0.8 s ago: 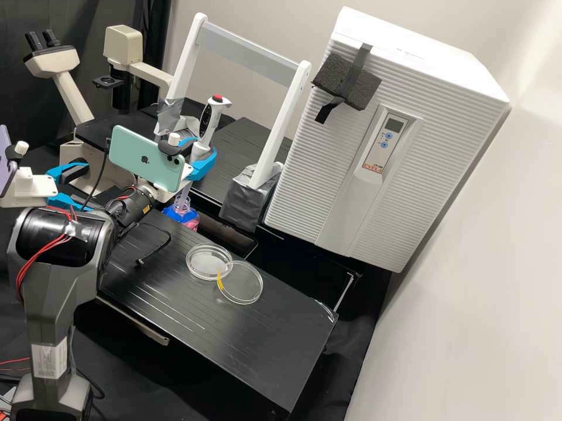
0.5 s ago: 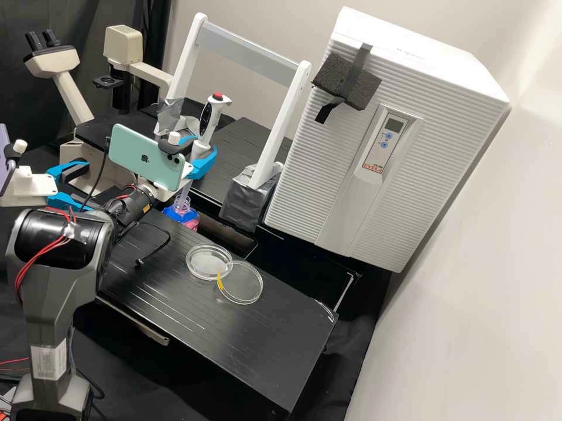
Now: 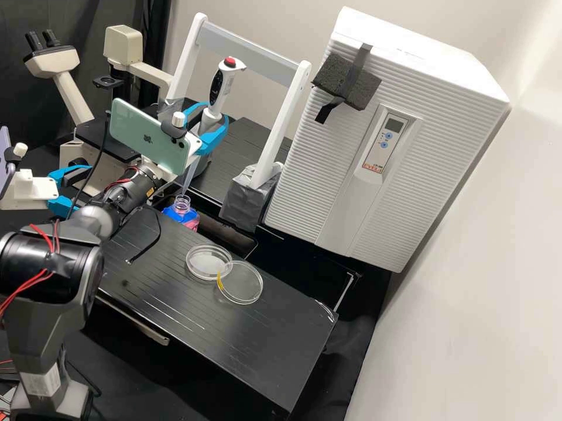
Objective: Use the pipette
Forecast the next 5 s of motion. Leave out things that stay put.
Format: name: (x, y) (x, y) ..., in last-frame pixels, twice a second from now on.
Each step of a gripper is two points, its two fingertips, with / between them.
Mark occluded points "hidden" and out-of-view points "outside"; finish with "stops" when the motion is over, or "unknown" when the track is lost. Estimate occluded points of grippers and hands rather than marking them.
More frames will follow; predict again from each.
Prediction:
white pipette with red button: (212, 118) (230, 116) (248, 155) (247, 157) (242, 168) (243, 171) (245, 173) (245, 154) (242, 105) (244, 67) (238, 68)
robot's left gripper: (96, 215)/(83, 170) (101, 214)/(93, 165) (105, 219)/(110, 163) (106, 232)/(114, 174) (106, 234)/(115, 175) (107, 236)/(116, 178) (109, 236)/(117, 177) (112, 205)/(109, 152) (107, 151)/(87, 104) (101, 134)/(75, 92) (94, 91)/(58, 55)
robot's right gripper: (225, 119)/(205, 106) (244, 121)/(222, 106) (261, 162)/(240, 147) (260, 161)/(238, 146) (256, 171)/(235, 157) (257, 176)/(236, 161) (260, 178)/(239, 163) (261, 177)/(240, 163) (237, 138)/(214, 126) (260, 67)/(239, 57) (250, 68)/(229, 59)

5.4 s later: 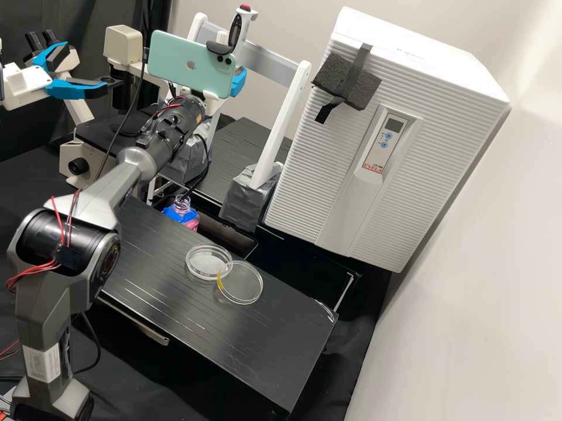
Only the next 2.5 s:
white pipette with red button: (229, 69) (225, 85) (225, 87) (226, 79) (227, 83) (226, 92)
robot's left gripper: (94, 87)/(58, 50) (96, 93)/(61, 54) (95, 98)/(62, 59) (95, 99)/(62, 59) (98, 102)/(67, 62) (98, 103)/(67, 62)
robot's right gripper: (243, 68)/(222, 60) (239, 85)/(218, 77) (240, 87)/(219, 79) (239, 71)/(218, 62) (243, 83)/(223, 75) (239, 93)/(220, 83)

